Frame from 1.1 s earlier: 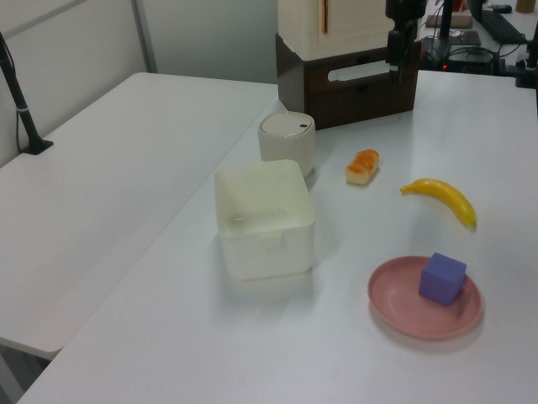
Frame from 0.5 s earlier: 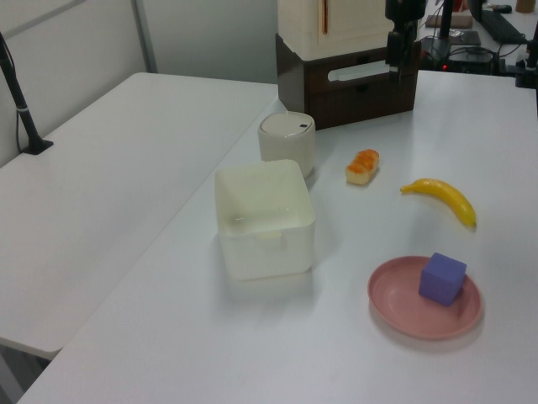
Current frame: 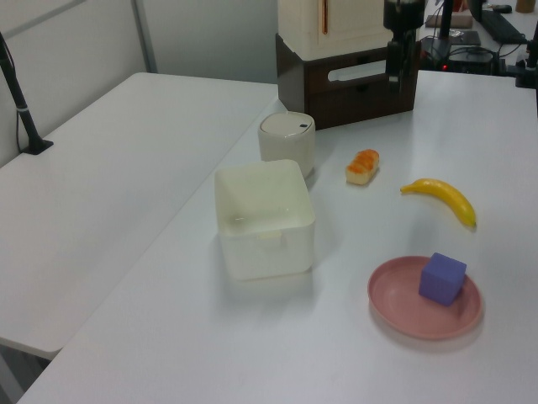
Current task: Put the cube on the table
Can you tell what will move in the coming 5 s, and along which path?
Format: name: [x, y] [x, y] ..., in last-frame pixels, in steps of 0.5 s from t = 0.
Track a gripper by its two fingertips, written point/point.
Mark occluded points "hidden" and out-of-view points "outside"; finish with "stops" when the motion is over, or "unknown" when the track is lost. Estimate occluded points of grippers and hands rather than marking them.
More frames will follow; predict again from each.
purple cube: [442, 279] [442, 279] [442, 279] [442, 279] [443, 280] [443, 281] [443, 282] [443, 282] [436, 266] [422, 234] [390, 188]
gripper: [405, 76]/[395, 93] [406, 124]/[397, 146] [428, 202]/[423, 232] [445, 251]/[429, 283] [448, 260]/[430, 291] [448, 259]/[431, 290] [443, 250]/[426, 280] [446, 253]/[430, 283] [450, 267]/[441, 290] [435, 230]/[427, 249] [395, 169]/[388, 183]

